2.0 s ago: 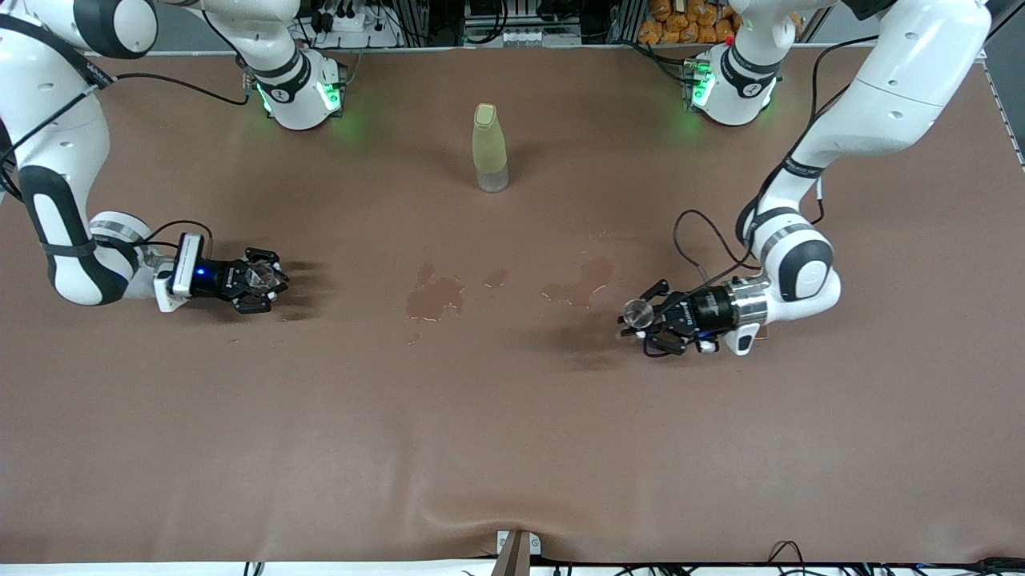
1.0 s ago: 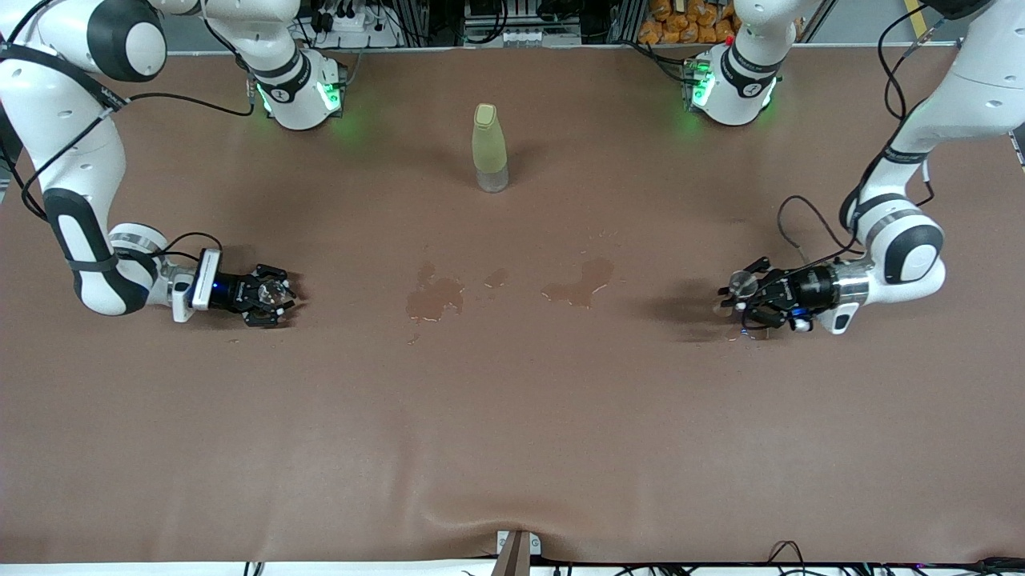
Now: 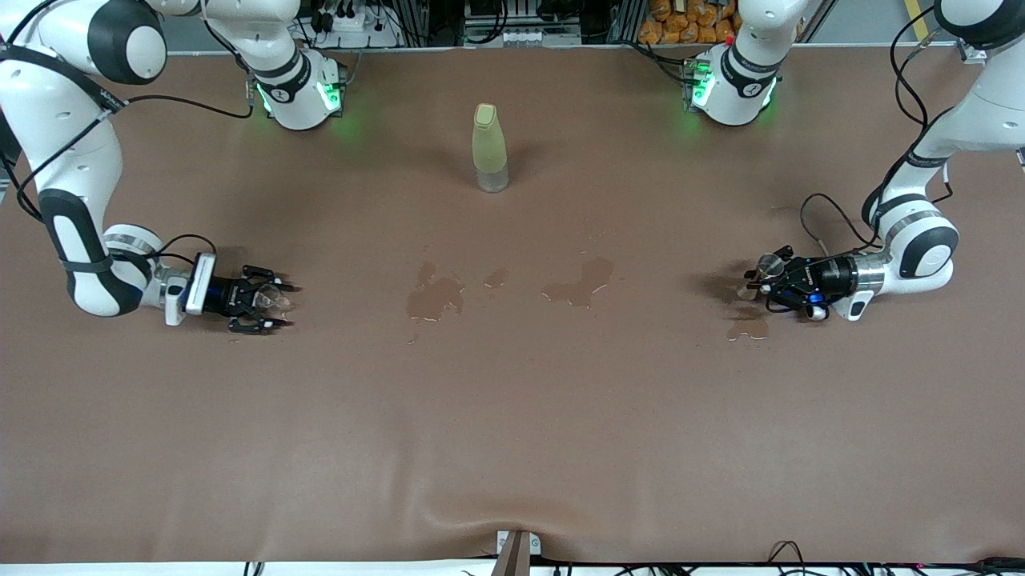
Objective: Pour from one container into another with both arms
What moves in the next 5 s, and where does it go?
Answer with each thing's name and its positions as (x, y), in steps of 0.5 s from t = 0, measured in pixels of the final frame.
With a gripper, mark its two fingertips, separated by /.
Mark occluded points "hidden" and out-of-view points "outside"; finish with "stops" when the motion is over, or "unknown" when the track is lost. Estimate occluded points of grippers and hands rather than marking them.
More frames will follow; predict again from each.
robot's left gripper: (748, 285)/(746, 275) (747, 288)/(745, 279) (746, 287)/(744, 278) (745, 288)/(743, 279) (743, 290)/(742, 281) (743, 295)/(741, 286) (744, 297)/(743, 288) (743, 297)/(741, 289) (743, 303)/(740, 286) (745, 309)/(741, 281) (759, 317)/(755, 278)
robot's right gripper: (286, 322)/(293, 290) (251, 331)/(260, 293) (186, 328)/(194, 285) (136, 315)/(152, 268) (88, 286)/(123, 249) (81, 265)/(130, 243) (103, 251)/(160, 243) (67, 262)/(136, 258) (52, 256)/(120, 255) (56, 246)/(124, 247) (49, 241)/(117, 244)

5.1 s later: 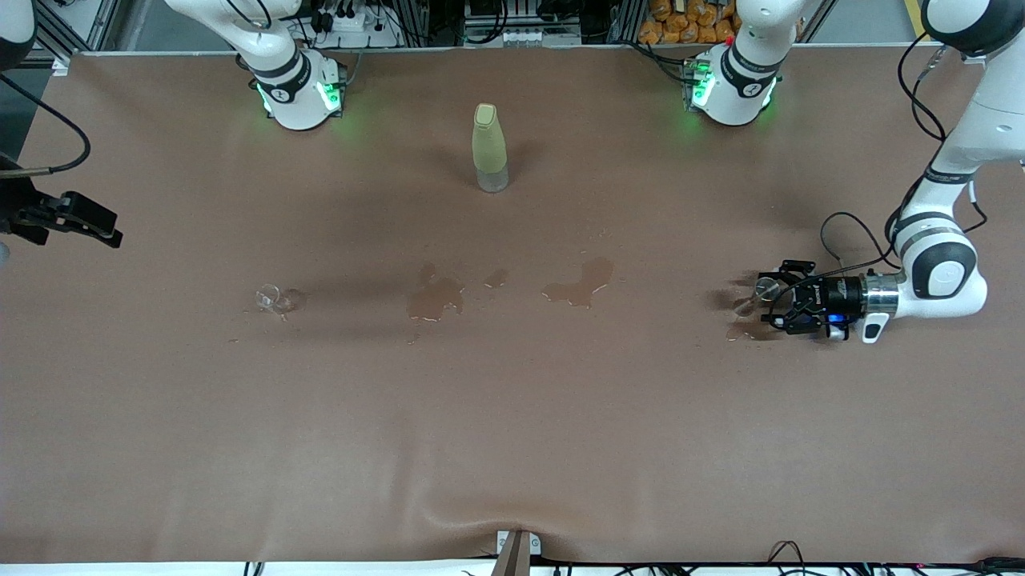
robot's left gripper: (761, 316)/(758, 278) (806, 316)/(811, 280) (879, 307)/(893, 272) (908, 292)/(937, 260) (907, 287)/(958, 267) (869, 285)/(928, 272) (861, 283)/(921, 270) (851, 280)/(913, 268) (829, 277)/(893, 266) stops
robot's right gripper: (48, 239)/(117, 242) (47, 232)/(115, 235) (56, 232)/(122, 235) (67, 231)/(130, 232) (68, 229)/(131, 230) (65, 227)/(128, 229) (61, 222)/(124, 225) stops

